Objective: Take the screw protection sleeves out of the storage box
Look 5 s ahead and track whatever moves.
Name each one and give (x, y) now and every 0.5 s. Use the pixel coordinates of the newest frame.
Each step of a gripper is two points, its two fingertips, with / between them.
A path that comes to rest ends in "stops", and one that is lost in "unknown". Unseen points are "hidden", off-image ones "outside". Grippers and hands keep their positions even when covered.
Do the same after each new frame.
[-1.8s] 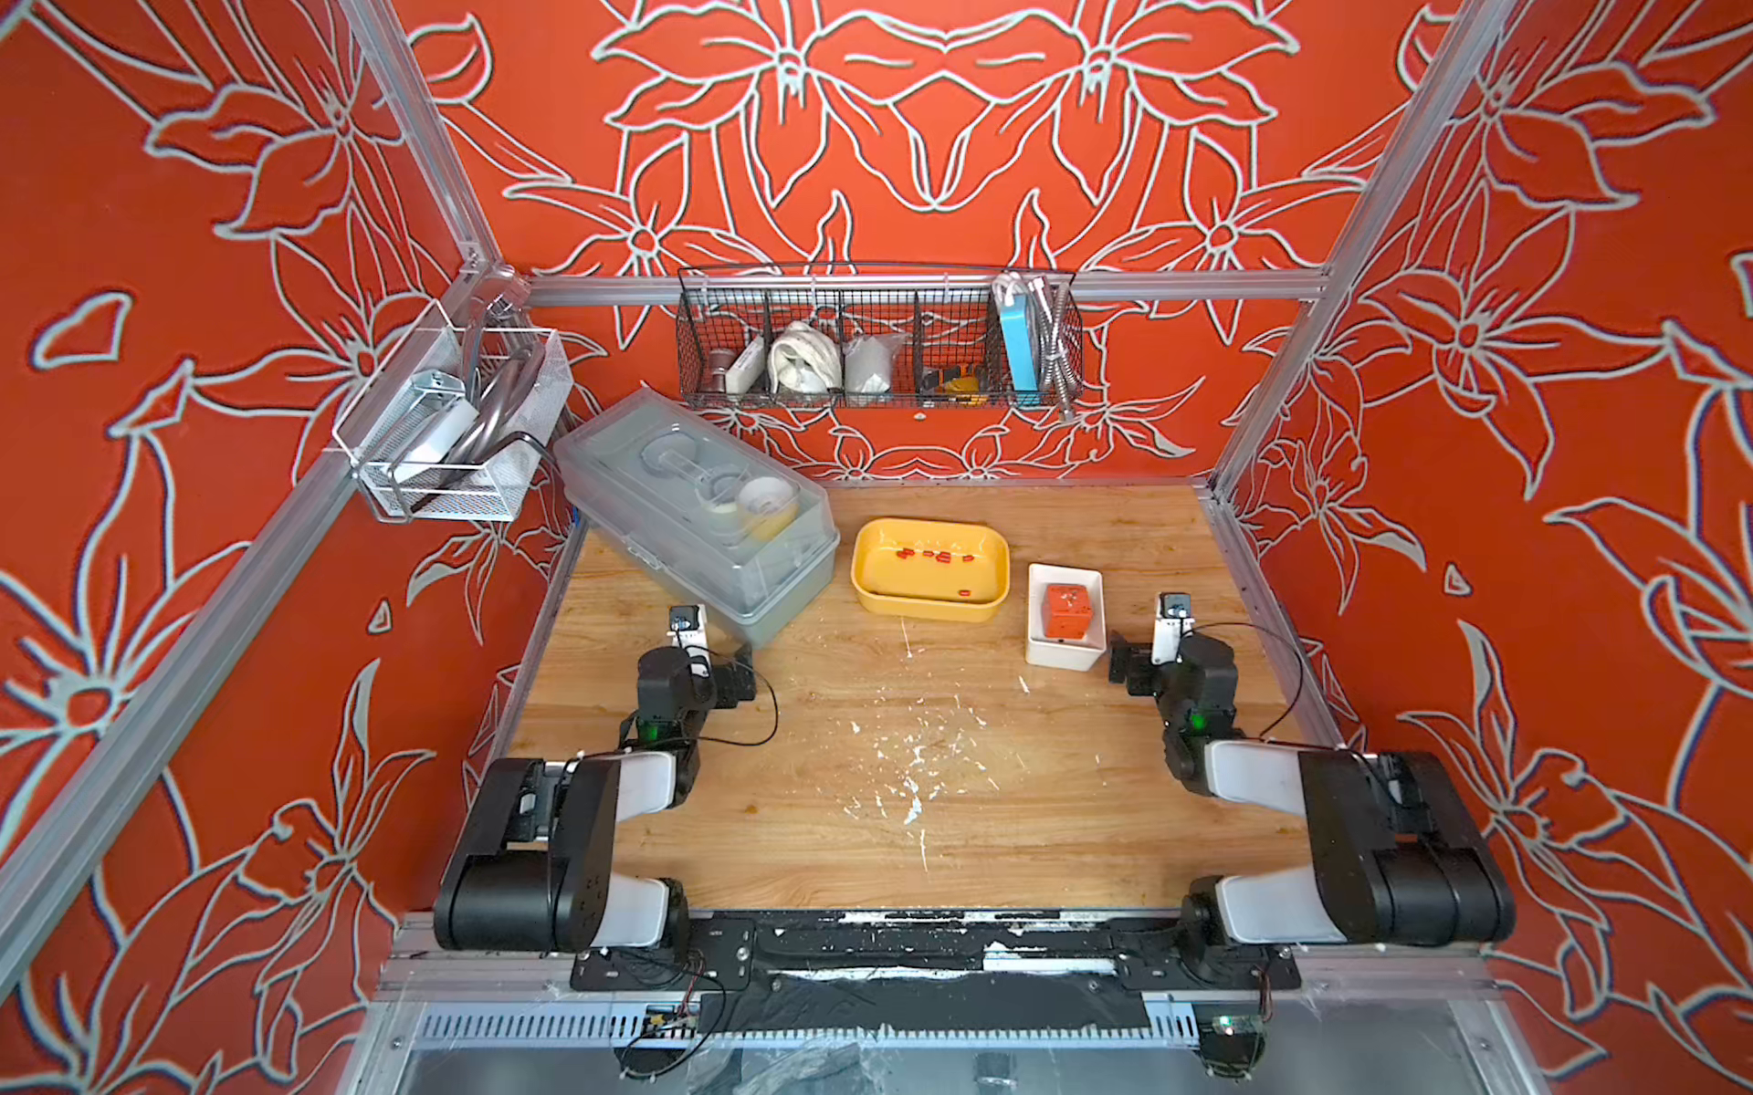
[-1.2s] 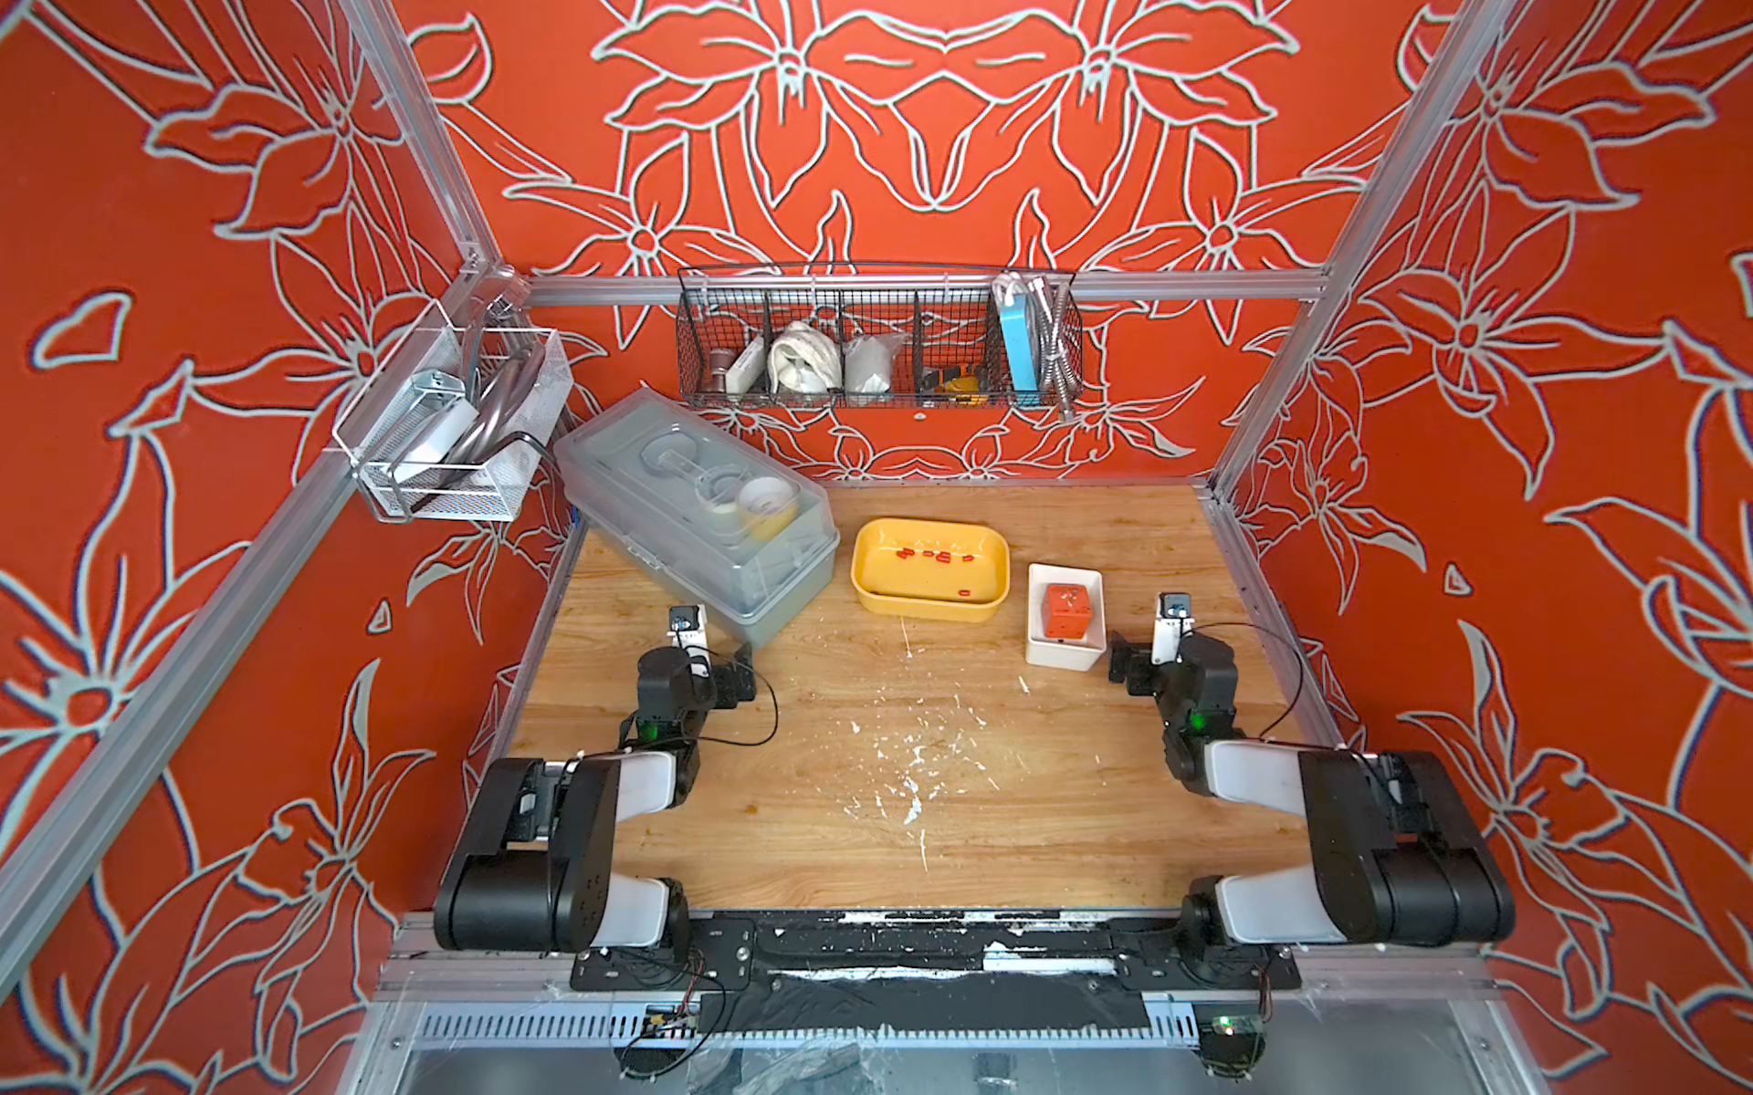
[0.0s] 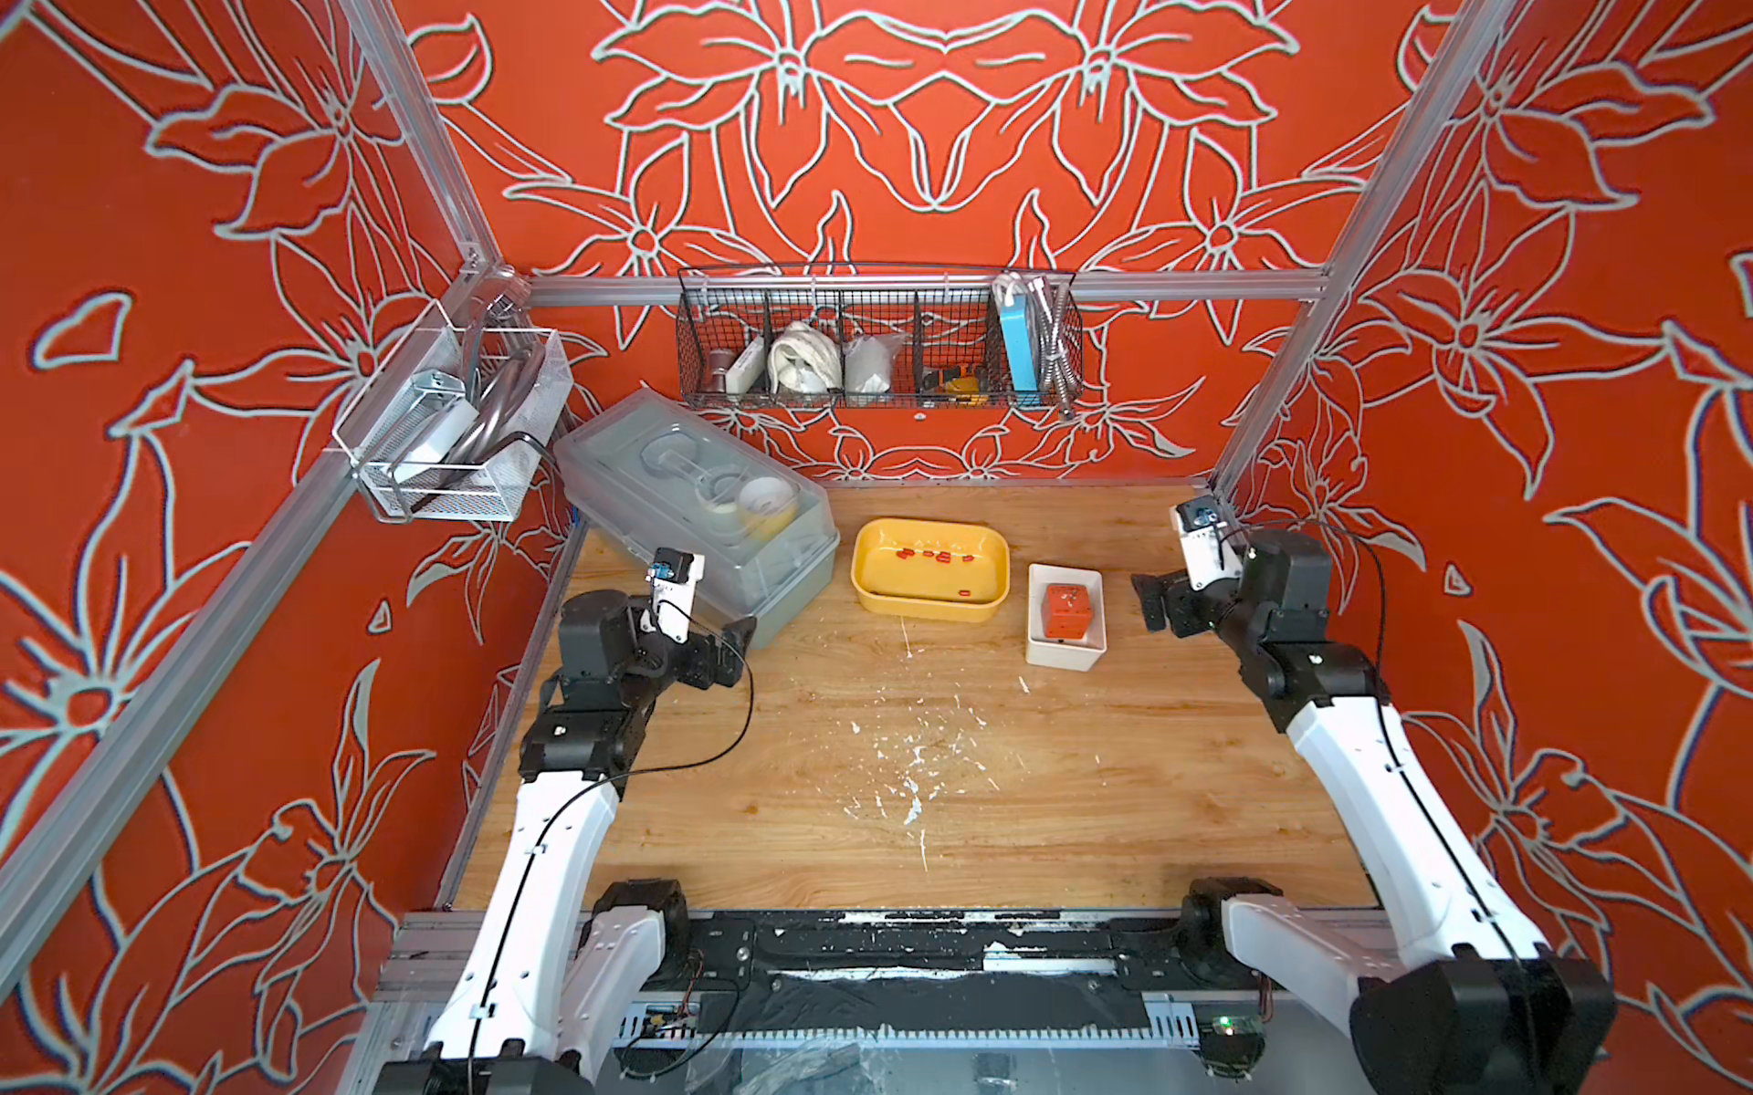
yellow storage box: (931, 569) (931, 569) (930, 569) (931, 577) (932, 609) (930, 641) (931, 641) (931, 641) (931, 641) (933, 645) (937, 659)
small red sleeve: (964, 591) (964, 591) hidden hidden hidden hidden (972, 666) (972, 668) hidden hidden hidden
small red sleeve: (967, 558) (967, 558) hidden hidden hidden hidden hidden (970, 621) stops
small red sleeve: (942, 556) (942, 556) hidden hidden (939, 597) (939, 626) (940, 624) (942, 624) hidden hidden hidden
small red sleeve: (907, 553) (907, 553) hidden hidden (907, 597) (904, 638) (904, 640) (904, 632) hidden hidden hidden
robot's left gripper: (684, 601)/(753, 622) (752, 597)/(806, 625) (815, 621)/(859, 662) (806, 636)/(849, 683) (799, 632)/(844, 679) (801, 633)/(845, 679) (808, 643)/(850, 685) (852, 653)/(884, 704) (925, 679)/(931, 733) (944, 692)/(946, 721) (944, 707)/(945, 714)
robot's right gripper: (1137, 577)/(1214, 552) (1055, 617)/(1092, 565) (984, 610)/(996, 568) (946, 624)/(947, 603) (957, 677)/(956, 667) (966, 704)/(963, 671) (1039, 704)/(1044, 665) (1063, 676)/(1073, 647) (1071, 686)/(1086, 652) (1072, 707)/(1093, 674) (1064, 711)/(1086, 682)

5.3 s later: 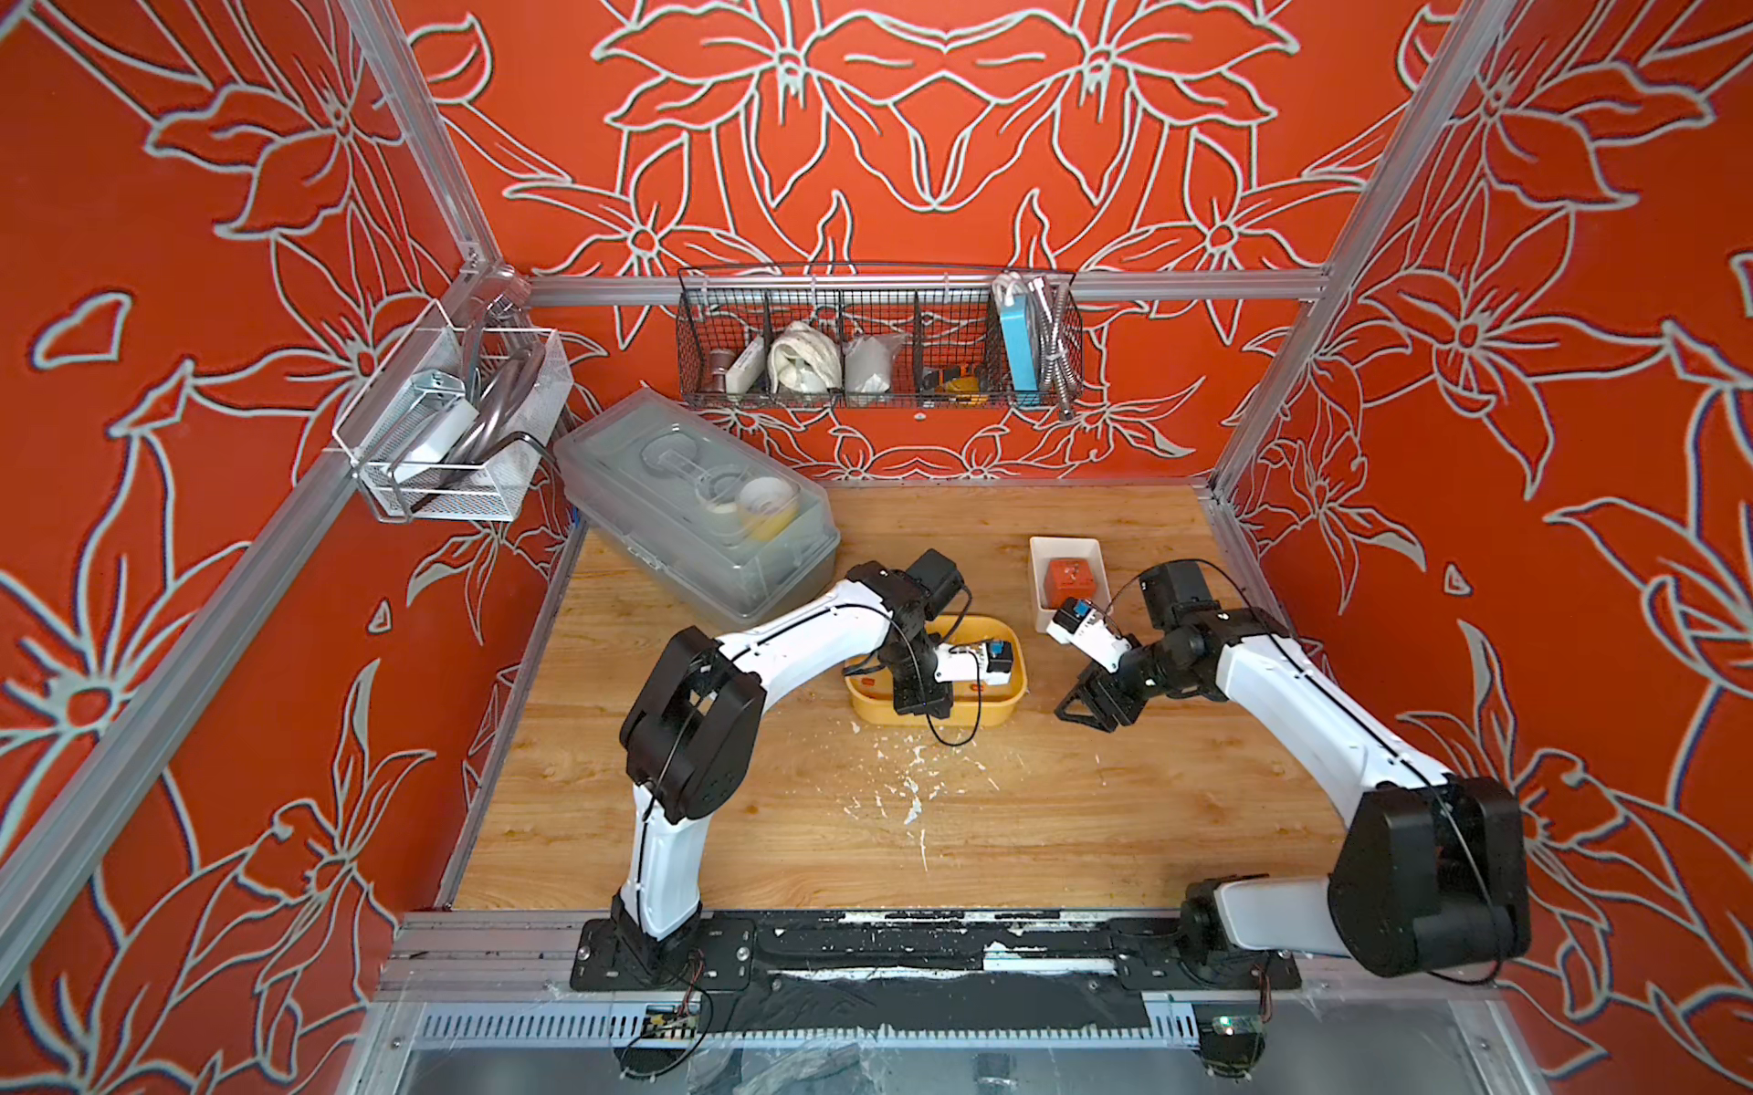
small red sleeve: hidden (973, 680) (977, 677) (975, 671) hidden hidden (975, 643) (975, 643) hidden hidden hidden
robot's left gripper: (945, 711)/(945, 717) (948, 710)/(949, 715) (951, 705)/(952, 710) (951, 702)/(951, 707) (951, 707)/(953, 720) (949, 684)/(956, 720) (880, 630)/(905, 692) (850, 631)/(889, 684) (821, 608)/(869, 647) stops
robot's right gripper: (1060, 712)/(1082, 682) (1063, 712)/(1086, 681) (1064, 712)/(1086, 680) (1064, 713)/(1087, 681) (1065, 716)/(1088, 684) (1067, 720)/(1089, 688) (1066, 719)/(1088, 685) (1010, 664)/(1017, 636) (960, 648)/(962, 633) (948, 649)/(949, 638) (942, 651)/(943, 646)

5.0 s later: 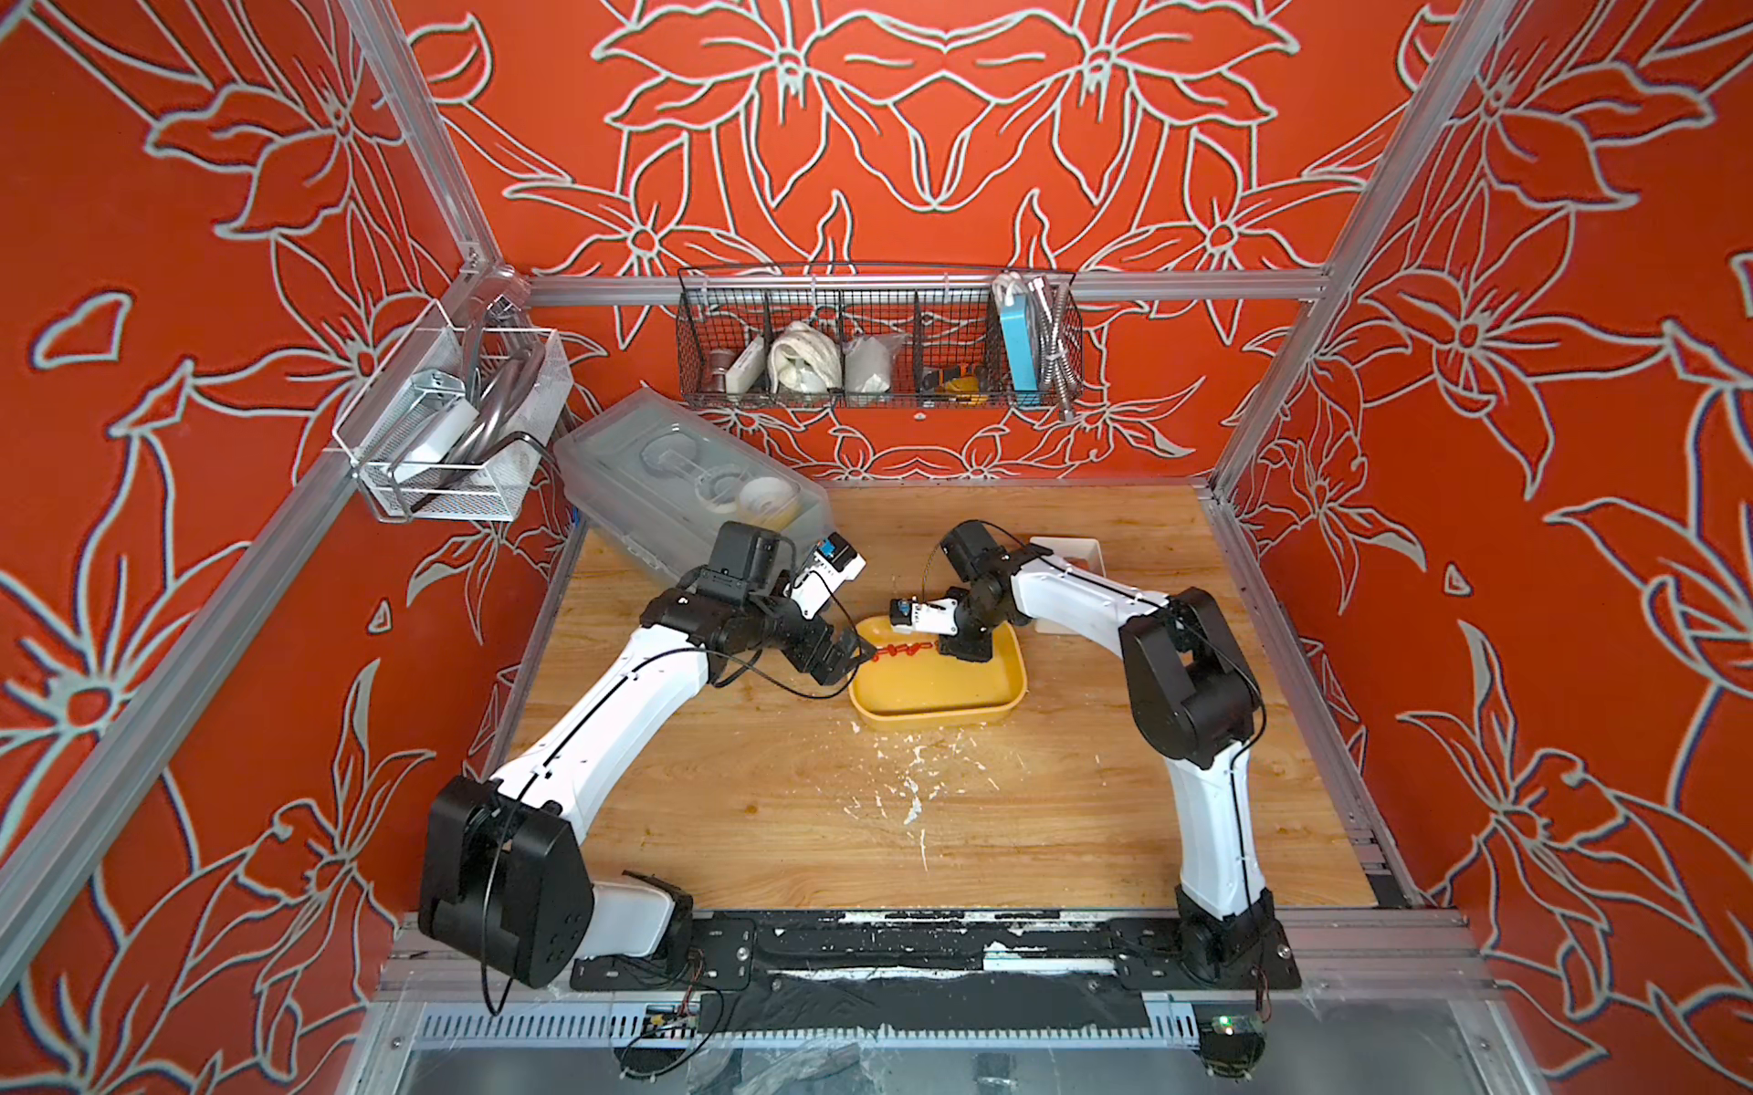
small red sleeve: hidden hidden (967, 649) hidden hidden hidden hidden (1005, 747) stops
robot's left gripper: (829, 607)/(873, 652) (830, 607)/(872, 653) (833, 615)/(872, 664) (840, 658)/(862, 718) (832, 670)/(849, 736) (829, 672)/(845, 740) (829, 672)/(845, 740) (832, 673)/(848, 741) (841, 669)/(860, 733) stops
robot's right gripper: (942, 651)/(943, 646) (944, 644)/(944, 641) (961, 640)/(961, 637) (1023, 745)/(1023, 742) (977, 735)/(977, 732) (984, 734)/(985, 731) (1005, 761)/(1006, 749) (1001, 722)/(1004, 695) (967, 654)/(973, 634) (958, 640)/(963, 624) (958, 640)/(962, 622)

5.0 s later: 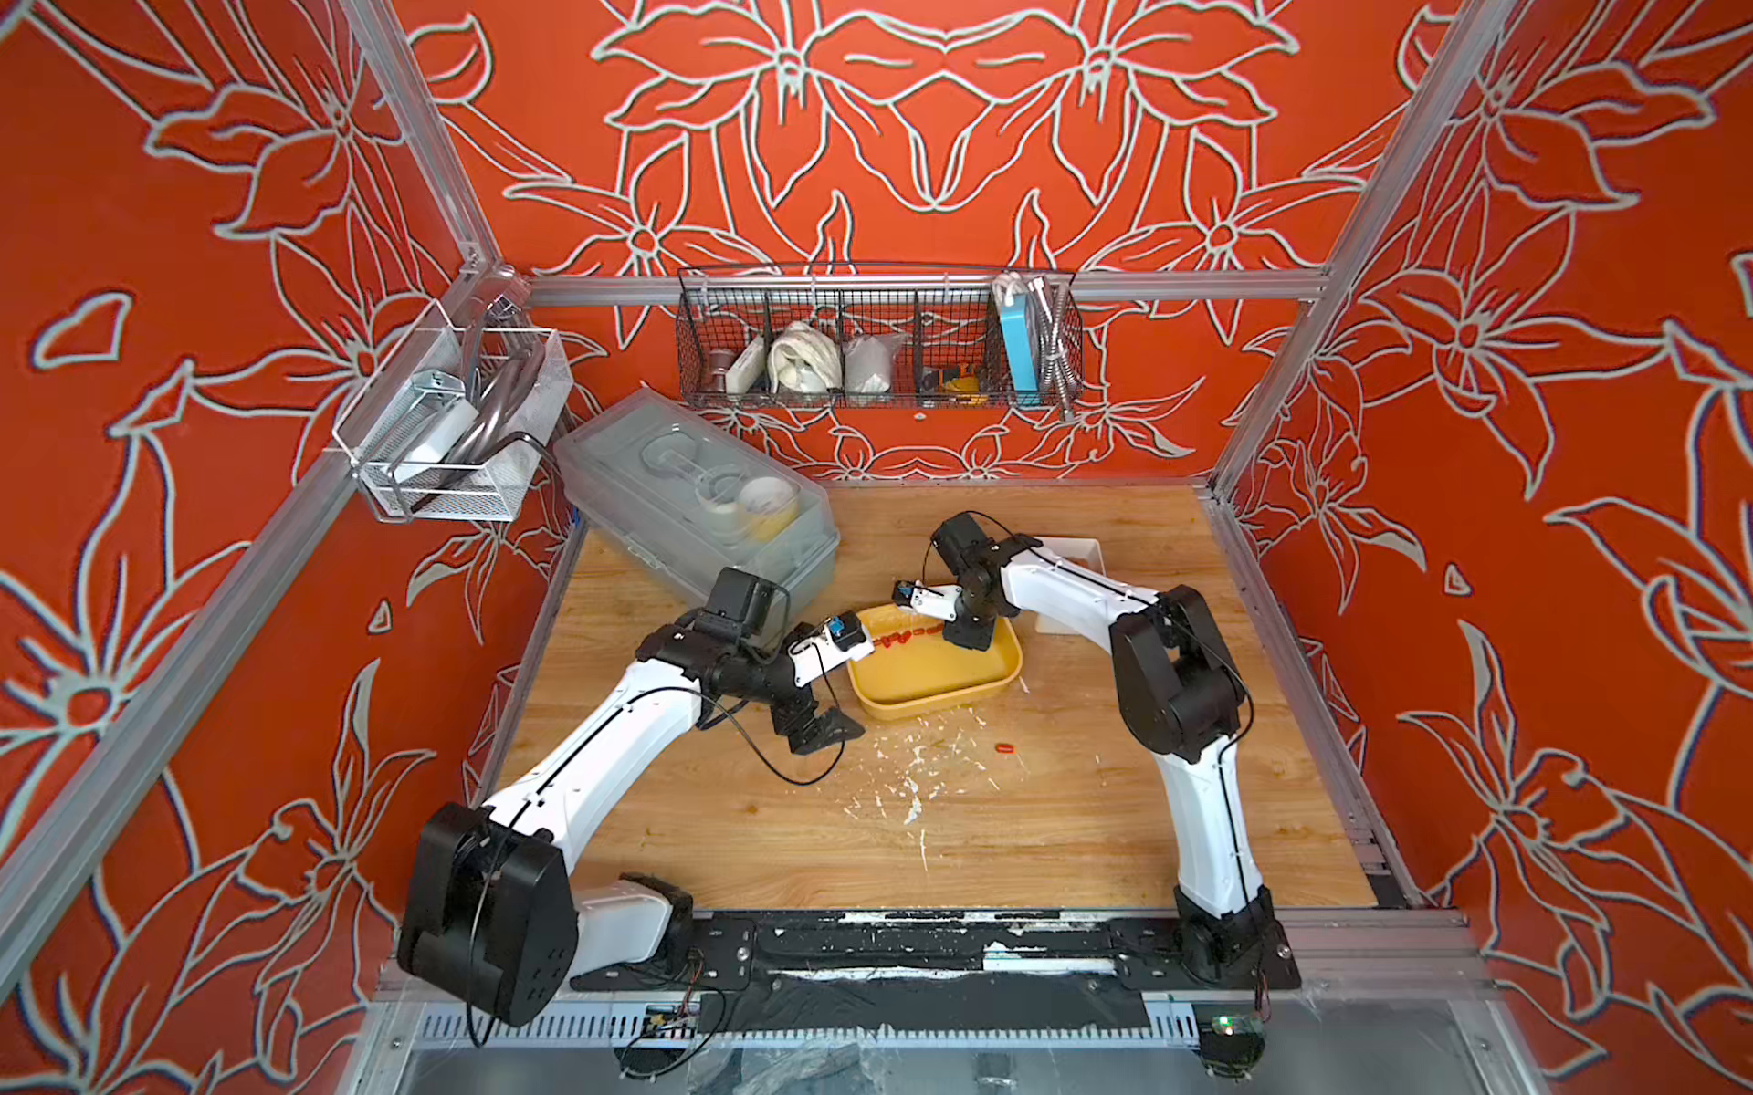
small red sleeve: hidden hidden hidden (968, 650) (988, 716) (981, 748) stops
robot's right gripper: (958, 640)/(962, 622) (959, 632)/(959, 629) (961, 630)/(962, 628) (968, 636)/(968, 633) (997, 736)/(997, 734) (985, 748)/(985, 745) (979, 730)/(981, 709) (975, 655)/(982, 633) (968, 631)/(975, 613) stops

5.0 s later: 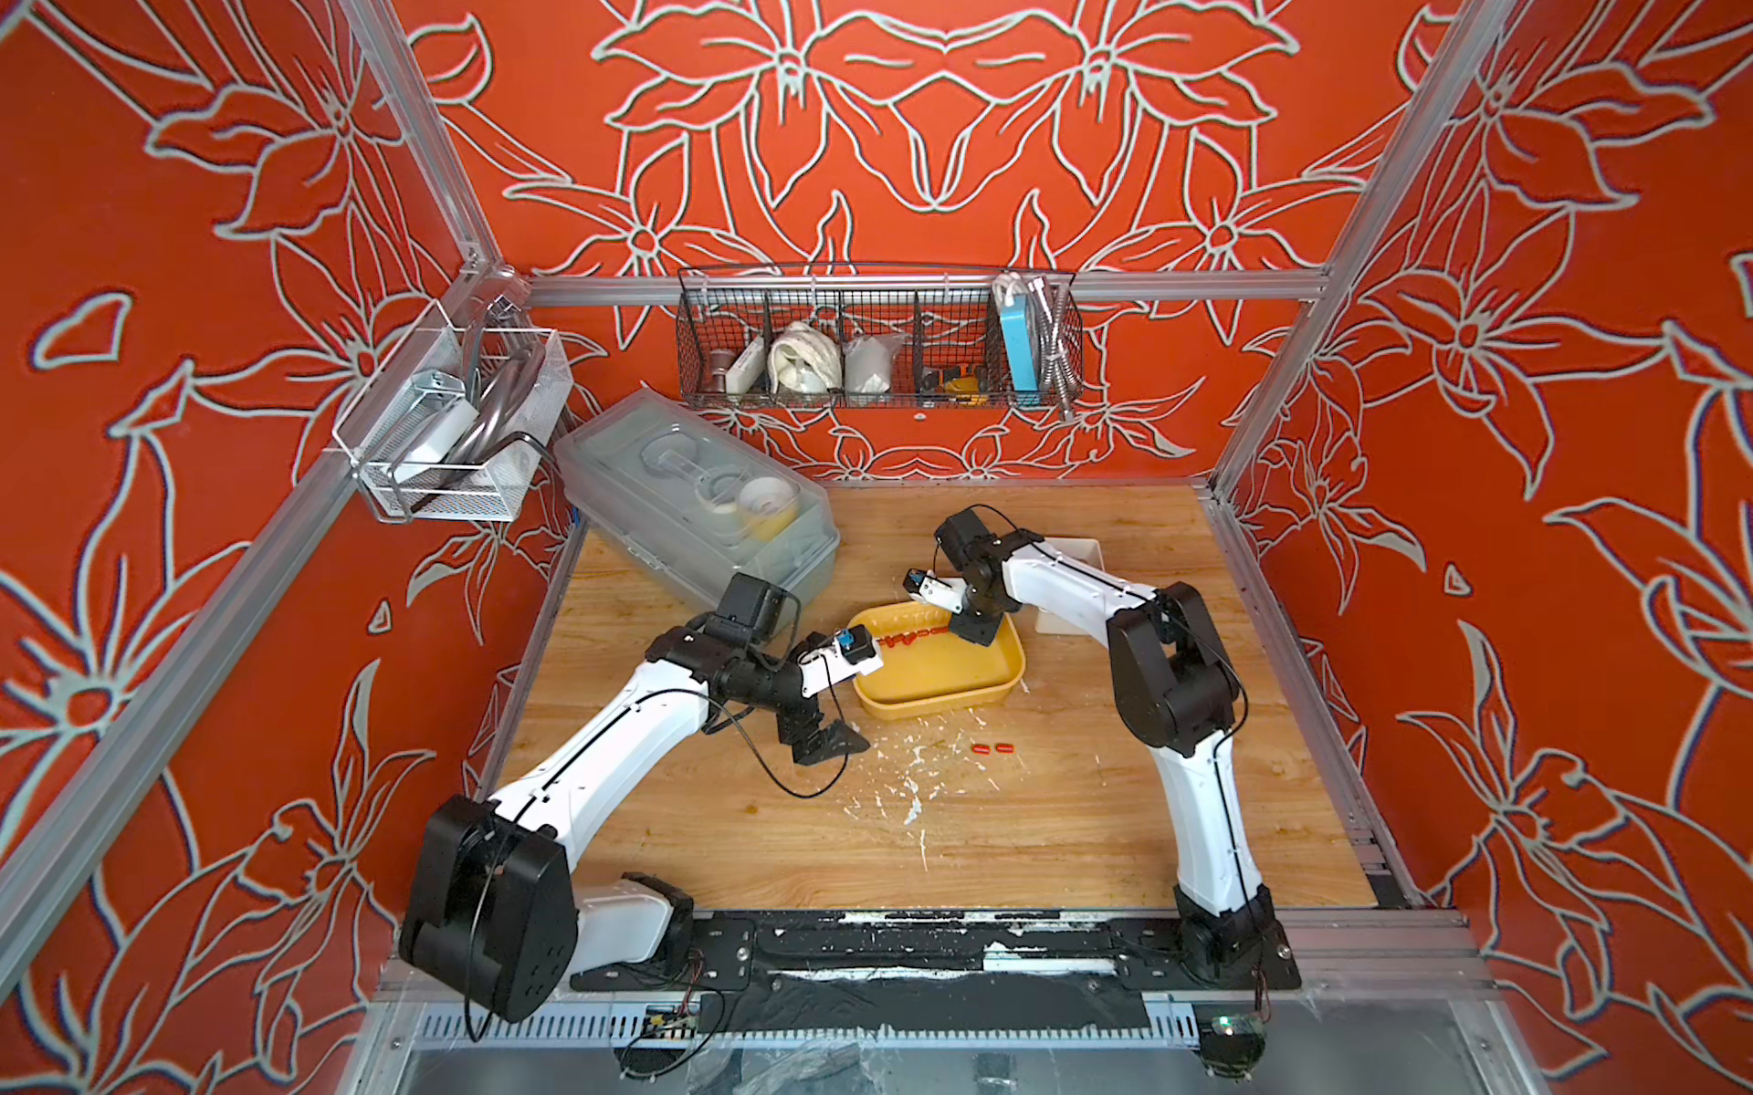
small red sleeve: (945, 630) (948, 630) (950, 658) (950, 728) (950, 756) stops
robot's left gripper: (852, 679)/(866, 746) (852, 680)/(865, 747) (851, 679)/(864, 747) (828, 665)/(849, 728) (826, 663)/(848, 726) (830, 661)/(853, 721) (874, 653)/(887, 717) (907, 639)/(923, 686) (923, 621)/(936, 643) (912, 623)/(924, 642) (909, 630)/(917, 645)
robot's right gripper: (972, 629)/(976, 621) (973, 629)/(974, 626) (973, 631)/(974, 629) (967, 754)/(967, 751) (957, 758)/(957, 746) (975, 739)/(975, 714) (986, 650)/(994, 626) (995, 635)/(1009, 611) (1040, 651)/(1065, 618) stops

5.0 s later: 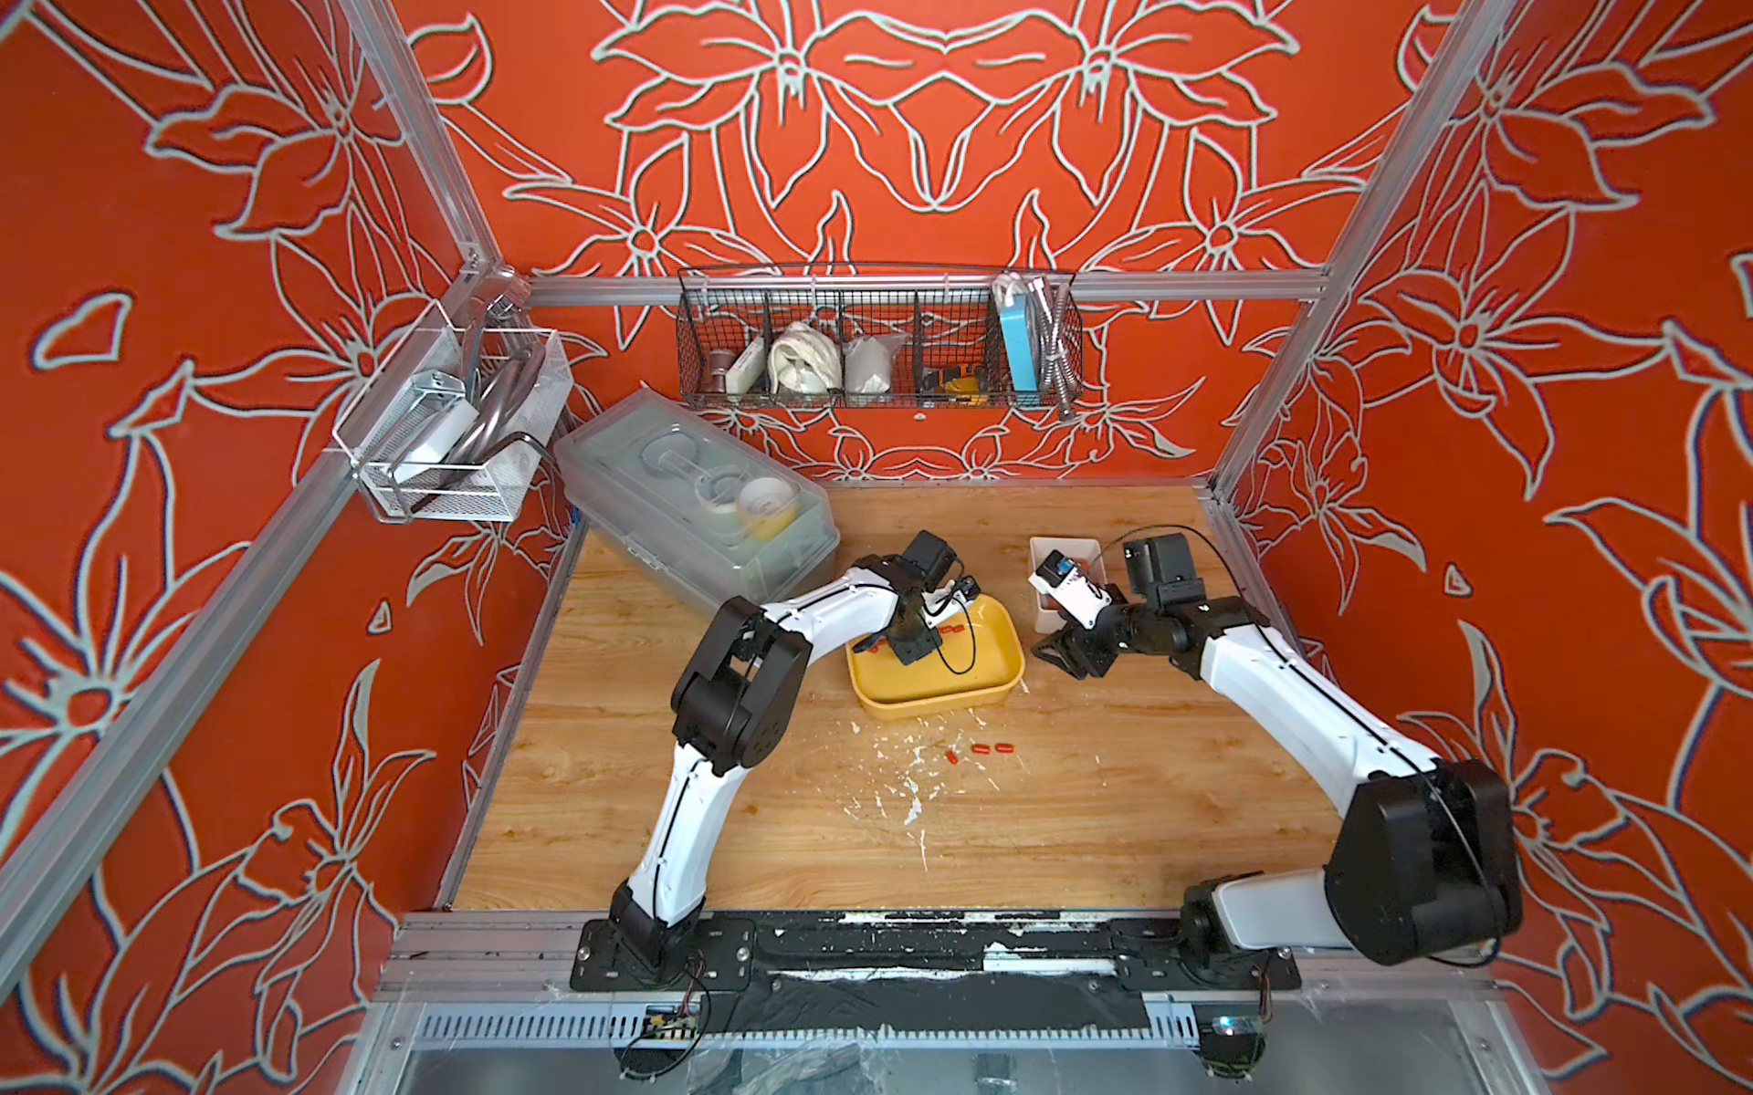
robot's left gripper: (909, 630)/(917, 645) (913, 634)/(915, 637) (922, 627)/(924, 630) (929, 712)/(930, 715) (931, 756)/(931, 759) (942, 739)/(946, 761) (916, 707)/(920, 737) (857, 618)/(885, 653) (857, 619)/(893, 664) stops
robot's right gripper: (1036, 648)/(1062, 615) (1036, 649)/(1061, 616) (1036, 649)/(1061, 616) (1040, 648)/(1065, 615) (1043, 647)/(1069, 615) (1044, 650)/(1070, 618) (1035, 654)/(1058, 622) (975, 651)/(983, 617) (970, 632)/(972, 610) (963, 628)/(965, 611) (955, 624)/(956, 611)

